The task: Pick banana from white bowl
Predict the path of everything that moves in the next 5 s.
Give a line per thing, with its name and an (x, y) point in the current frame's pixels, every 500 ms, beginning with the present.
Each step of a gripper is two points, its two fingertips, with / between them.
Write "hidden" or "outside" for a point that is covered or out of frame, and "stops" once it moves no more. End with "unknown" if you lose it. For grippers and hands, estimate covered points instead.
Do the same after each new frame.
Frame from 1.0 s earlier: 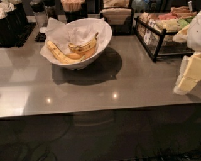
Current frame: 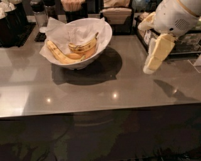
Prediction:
robot gripper: (148, 72)/(139, 28) (129, 64)/(118, 22) (127, 63)/(118, 23) (120, 58)/(111, 21) (108, 48)/(97, 14) (100, 48)/(91, 17) (92, 49)/(85, 19) (90, 50)/(84, 22) (88, 51)/(83, 25) (84, 54)/(79, 31) (81, 56)/(76, 36)

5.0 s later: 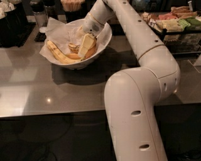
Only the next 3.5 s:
brown-spotted banana: (84, 47) (82, 46) (81, 44) (80, 38) (81, 33) (85, 41) (90, 49) (93, 53)
robot gripper: (81, 56)/(76, 36) (80, 53)/(79, 40) (79, 51)/(79, 40) (80, 45)/(80, 35) (84, 41)/(83, 31) (88, 50)/(87, 38) (91, 58)/(91, 45) (94, 62)/(94, 49)

